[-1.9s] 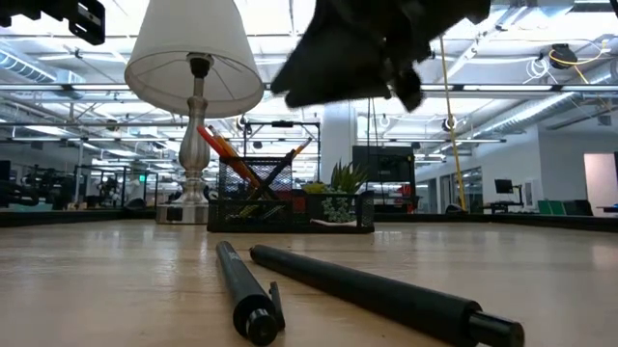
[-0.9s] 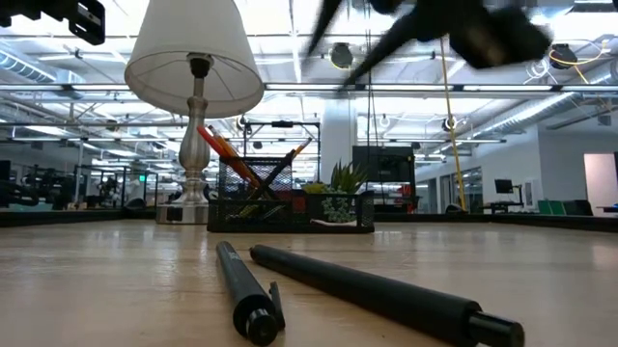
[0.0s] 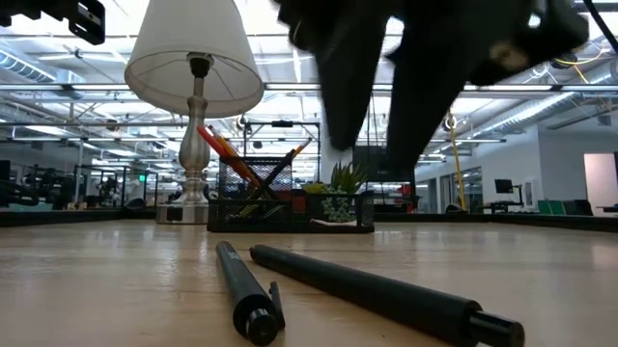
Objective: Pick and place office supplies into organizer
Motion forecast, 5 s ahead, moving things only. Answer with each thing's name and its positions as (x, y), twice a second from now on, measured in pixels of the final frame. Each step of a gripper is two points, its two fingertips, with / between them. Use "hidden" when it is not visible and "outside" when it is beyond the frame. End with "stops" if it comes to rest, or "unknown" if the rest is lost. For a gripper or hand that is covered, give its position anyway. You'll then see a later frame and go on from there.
black pen: (386, 294) (386, 294) (386, 294) (385, 295) (384, 296) (384, 296) (383, 297) (368, 287) (340, 269) (332, 253) (315, 221)
black pen with white logo: (248, 292) (248, 292) (248, 292) (248, 292) (248, 292) (248, 292) (248, 292) (250, 289) (253, 285) (259, 283) (261, 282)
robot's right gripper: (363, 136)/(405, 150) (311, 187)/(354, 199) (352, 210)/(400, 222) (367, 289)/(412, 295) (379, 294)/(420, 298) (377, 294)/(409, 294) (371, 332)/(400, 330) outside (424, 327)/(426, 322) (427, 283)/(424, 279) (399, 267)/(395, 264)

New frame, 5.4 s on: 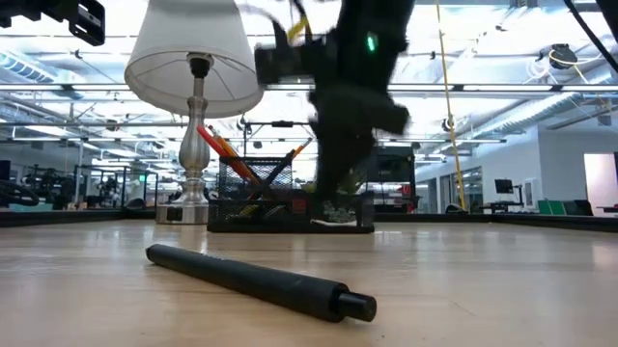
black pen: (295, 188) (285, 160) (278, 102) (269, 99) (261, 97) (258, 104) (257, 122) (257, 144) (257, 167) (257, 176) (257, 176)
robot's right gripper: (330, 197)/(329, 195) (318, 162)/(318, 160) (291, 101)/(292, 99) (248, 102)/(251, 102) (264, 108)/(266, 109) (265, 114)/(267, 115) (262, 128)/(263, 129) (257, 140)/(260, 141) (249, 131)/(259, 132) (240, 118)/(248, 126) (181, 67)/(207, 98)

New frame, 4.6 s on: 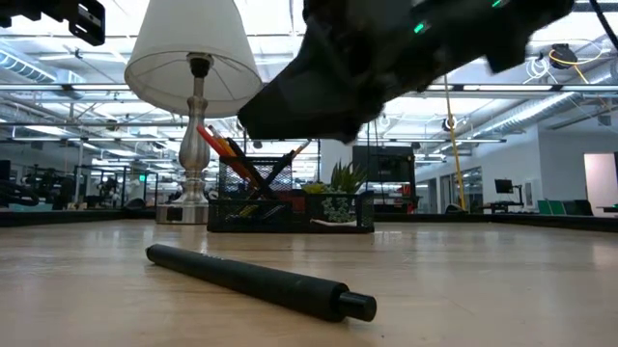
black pen with white logo: (261, 282) (261, 282) (261, 282) (261, 282) (239, 289) (200, 300) (181, 302) (120, 316) (48, 334) (58, 328) (58, 328)
robot's right gripper: (246, 118)/(254, 130) (161, 82)/(192, 115) (246, 165)/(282, 188) (217, 204)/(256, 228) (222, 247)/(256, 255) (102, 178)/(156, 211) (162, 259)/(207, 271) (153, 272)/(193, 284) (199, 309)/(220, 309) (197, 299)/(211, 299) (265, 215)/(268, 215)

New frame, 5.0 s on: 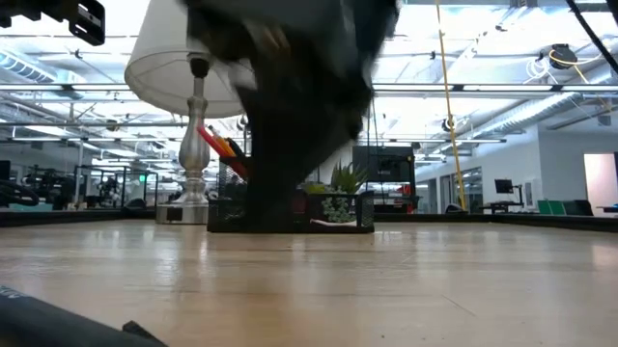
black pen with white logo: (58, 328) (58, 328) (58, 328) (58, 328) (58, 328) (58, 328) (58, 328) (71, 322) (137, 292) (203, 263) (204, 260)
robot's right gripper: (265, 215)/(268, 215) outside outside outside outside (70, 219)/(70, 219) outside outside outside (306, 288)/(306, 288) (275, 147)/(275, 147)

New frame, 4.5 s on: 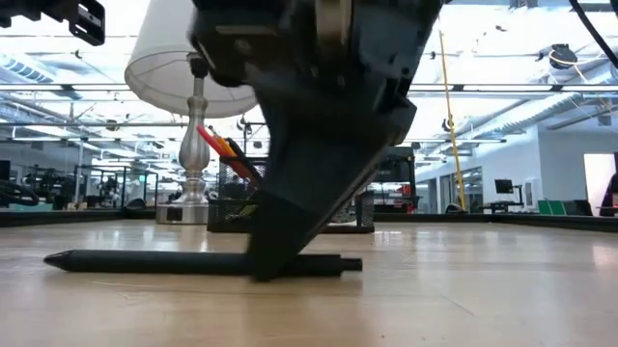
black pen with white logo: (203, 263) (204, 260) (204, 257) (205, 255) (205, 255) (195, 258) (191, 259) (198, 254) (252, 193) (290, 141) (294, 129)
robot's right gripper: (306, 288)/(306, 288) (275, 147)/(275, 147) (292, 109)/(283, 127) (361, 182)/(340, 184) (359, 188)/(335, 194) (309, 256)/(288, 254) (370, 322)/(348, 311) (365, 320)/(361, 319) (344, 210)/(341, 212) (345, 123)/(344, 124) (326, 78)/(326, 78)

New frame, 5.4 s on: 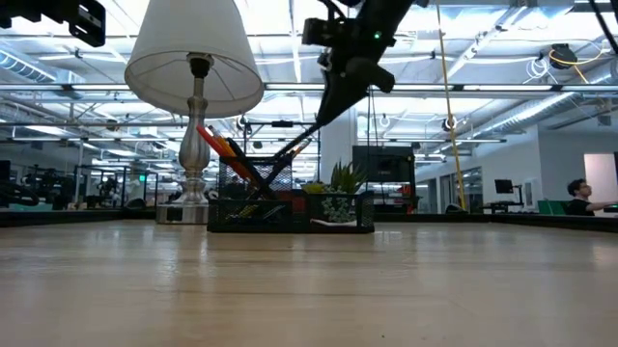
black pen: (257, 176) (259, 178) (238, 179) (224, 179) stops
black pen with white logo: (285, 150) (264, 146) (250, 166) (238, 154) (250, 156) (256, 156) (256, 156) (256, 156) (247, 150) (244, 154) (249, 153)
black mesh desk organizer: (290, 199) (290, 199) (271, 199) (258, 198) stops
robot's right gripper: (322, 118)/(321, 116) (302, 114)/(300, 112) (294, 142)/(292, 139) (269, 117)/(263, 109) (278, 102)/(272, 89) (304, 98)/(308, 93) (320, 120)/(320, 120) (309, 147)/(309, 147) (277, 129)/(277, 129) (273, 125)/(273, 125) (257, 101)/(257, 101)

